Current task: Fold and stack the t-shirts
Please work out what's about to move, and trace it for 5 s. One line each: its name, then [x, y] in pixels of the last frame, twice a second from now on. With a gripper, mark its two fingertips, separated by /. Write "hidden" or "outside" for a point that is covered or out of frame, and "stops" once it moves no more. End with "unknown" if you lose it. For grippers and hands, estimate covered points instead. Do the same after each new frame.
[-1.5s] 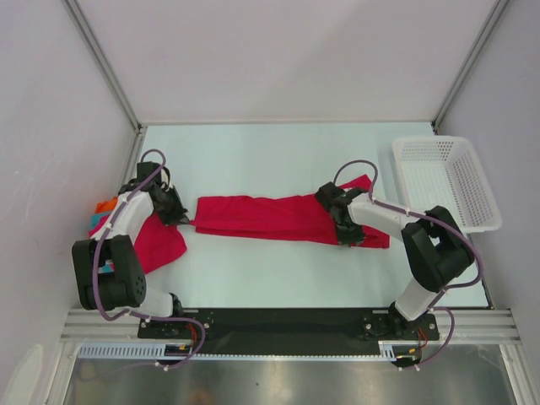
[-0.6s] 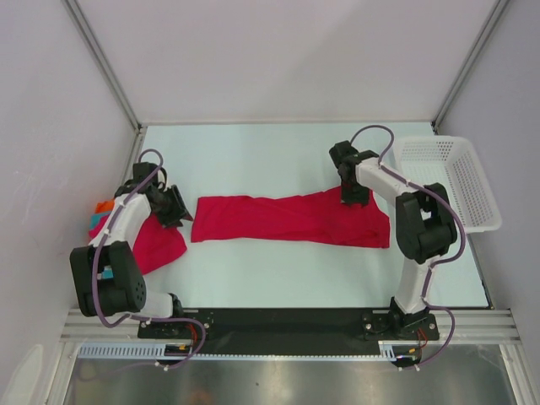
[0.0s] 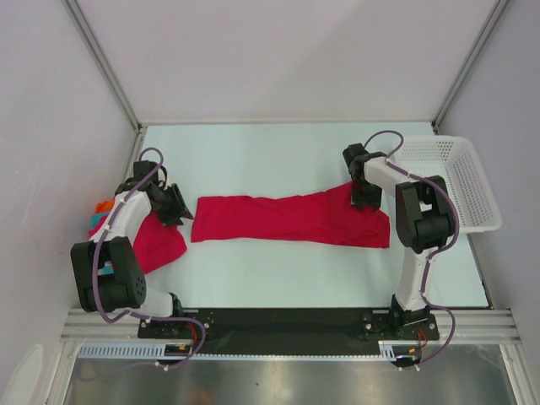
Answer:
red t-shirt: [300, 218] [306, 211] [312, 204] [319, 197] [319, 197] [319, 197] [318, 198] [316, 201] [307, 211] [314, 205] [324, 200]
robot's left gripper: [182, 222]/[191, 218] [185, 218]/[194, 213] [188, 217]/[197, 212] [194, 218]/[202, 212] [211, 226]/[219, 220] [216, 227]/[225, 219] [231, 219]/[231, 219] [226, 220]/[226, 220] [218, 245]/[218, 245] [240, 216]/[240, 216] [284, 208]/[284, 208]
robot's right gripper: [363, 210]/[374, 210] [366, 209]/[366, 209] [373, 193]/[373, 193] [380, 173]/[386, 174] [367, 150]/[374, 150] [346, 170]/[354, 169] [353, 166]/[361, 165] [354, 170]/[362, 170] [343, 185]/[351, 185] [345, 184]/[353, 184] [355, 184]/[364, 184]

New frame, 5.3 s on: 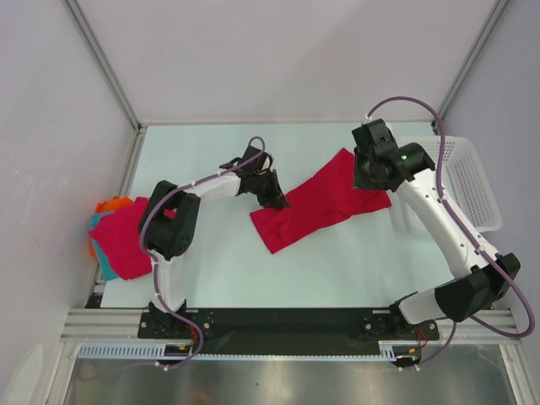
robot's left gripper: [289, 207]/[289, 207] [293, 201]/[293, 201] [296, 200]/[296, 200] [297, 195]/[301, 193] [284, 196]/[296, 191] [227, 179]/[240, 171] [214, 203]/[227, 195] stops
robot's right gripper: [359, 184]/[368, 185] [364, 184]/[373, 185] [368, 183]/[377, 184] [371, 186]/[380, 187] [367, 187]/[376, 188] [313, 205]/[320, 204] [288, 211]/[294, 209] [281, 209]/[288, 208] [283, 213]/[286, 212] [299, 205]/[299, 205] [314, 205]/[314, 205]

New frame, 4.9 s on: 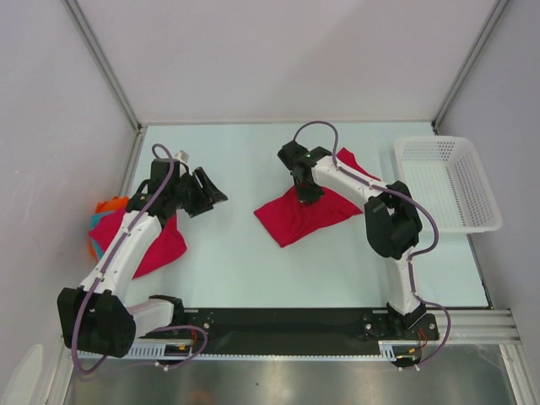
robot's left gripper: [212, 206]/[225, 197] [213, 206]/[225, 198] [214, 207]/[226, 199] [214, 207]/[227, 199] [214, 208]/[227, 200] [213, 209]/[226, 201] [214, 211]/[227, 203] [214, 211]/[227, 203] [233, 228]/[245, 220] [255, 236]/[262, 226] [271, 239]/[277, 229]
robot's right gripper: [312, 203]/[312, 203] [314, 205]/[319, 204] [302, 194]/[308, 192] [314, 217]/[319, 216] [301, 199]/[306, 198] [296, 204]/[301, 202] [301, 192]/[306, 191] [302, 192]/[307, 191] [302, 181]/[307, 180] [318, 185]/[324, 184] [328, 185]/[334, 184]

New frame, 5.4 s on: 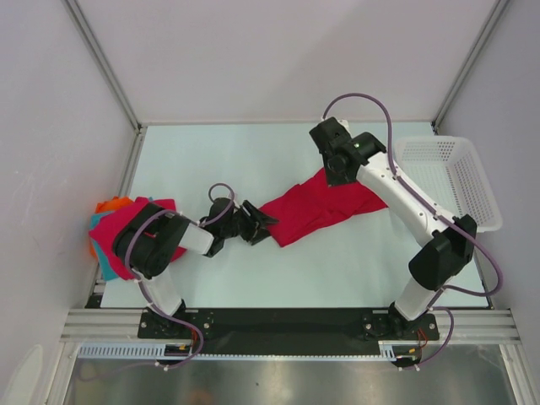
red t-shirt: [327, 197] [320, 199] [311, 202] [289, 212] [289, 213] [296, 209] [292, 213] [287, 218] [282, 223] [275, 229] [271, 233]
robot's left gripper: [272, 231]/[278, 221] [272, 223]/[273, 222] [260, 215]/[260, 215] [237, 218]/[238, 217] [274, 197]/[275, 196] [307, 185]/[308, 184] [307, 193]/[308, 193] [252, 203]/[254, 202] [243, 230]/[245, 228] [245, 232]/[248, 231] [218, 265]/[222, 259]
robot's right gripper: [336, 182]/[343, 181] [341, 183]/[347, 182] [345, 191]/[352, 190] [340, 192]/[347, 191] [353, 186]/[361, 186] [365, 186]/[372, 186] [366, 188]/[373, 188] [352, 190]/[360, 190] [345, 197]/[352, 196] [346, 196]/[353, 195] [336, 194]/[343, 193]

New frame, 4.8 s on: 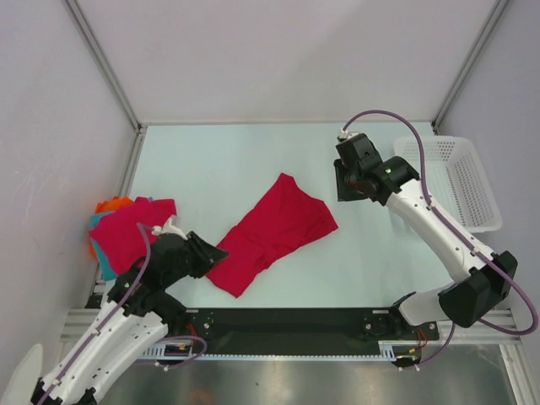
red t-shirt: [271, 233] [271, 233] [271, 233] [271, 233] [271, 233] [271, 233] [272, 232] [279, 226] [284, 221] [290, 218] [294, 213]
robot's left gripper: [223, 257]/[227, 253] [215, 272]/[225, 264] [227, 287]/[239, 279] [220, 299]/[230, 290] [218, 293]/[227, 284] [225, 289]/[231, 284] [230, 284]/[230, 284] [241, 260]/[241, 260] [266, 227]/[266, 227] [300, 206]/[300, 206] [318, 188]/[318, 187]
robot's right gripper: [340, 194]/[347, 194] [333, 193]/[340, 192] [331, 195]/[338, 195] [329, 196]/[336, 196] [328, 197]/[335, 196] [329, 197]/[336, 196] [330, 197]/[337, 196] [334, 196]/[341, 195] [340, 195]/[347, 195] [351, 192]/[358, 191] [357, 187]/[364, 187]

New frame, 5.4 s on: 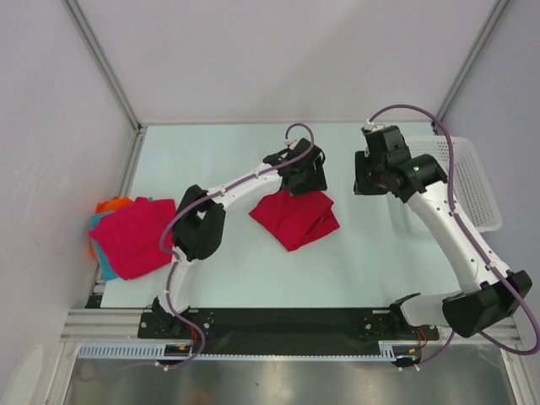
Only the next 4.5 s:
robot's left gripper: [305, 192]/[324, 188] [265, 205]/[284, 199] [267, 209]/[285, 203] [253, 216]/[271, 209] [246, 211]/[265, 202] [222, 178]/[245, 166] [233, 202]/[243, 194] [245, 232]/[256, 219] [273, 244]/[284, 230] [287, 228]/[294, 218]
robot's right gripper: [356, 188]/[364, 188] [340, 199]/[347, 199] [309, 211]/[315, 210] [304, 225]/[309, 225] [308, 221]/[313, 221] [305, 198]/[311, 197] [316, 216]/[323, 215] [316, 219]/[322, 218] [322, 215]/[329, 215] [326, 211]/[333, 210]

